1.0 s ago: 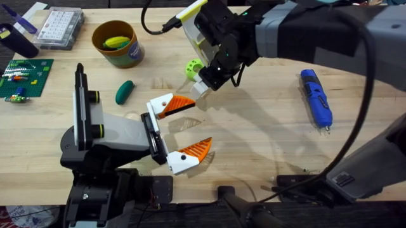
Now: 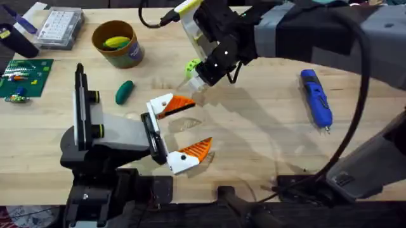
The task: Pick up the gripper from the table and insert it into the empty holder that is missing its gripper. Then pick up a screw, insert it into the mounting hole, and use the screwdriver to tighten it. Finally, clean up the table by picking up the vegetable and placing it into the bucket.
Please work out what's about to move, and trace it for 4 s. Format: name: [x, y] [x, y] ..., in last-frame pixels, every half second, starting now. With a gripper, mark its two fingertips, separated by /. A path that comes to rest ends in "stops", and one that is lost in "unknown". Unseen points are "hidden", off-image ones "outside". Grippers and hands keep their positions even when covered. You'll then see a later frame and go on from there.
right gripper: [192, 91]/[178, 89] [192, 79]/[180, 80] [190, 84]/[176, 78] [189, 81]/[176, 77] [190, 78]/[175, 76] [191, 75]/[174, 76] [193, 74]/[173, 77] [195, 73]/[173, 77] [195, 71]/[173, 76]

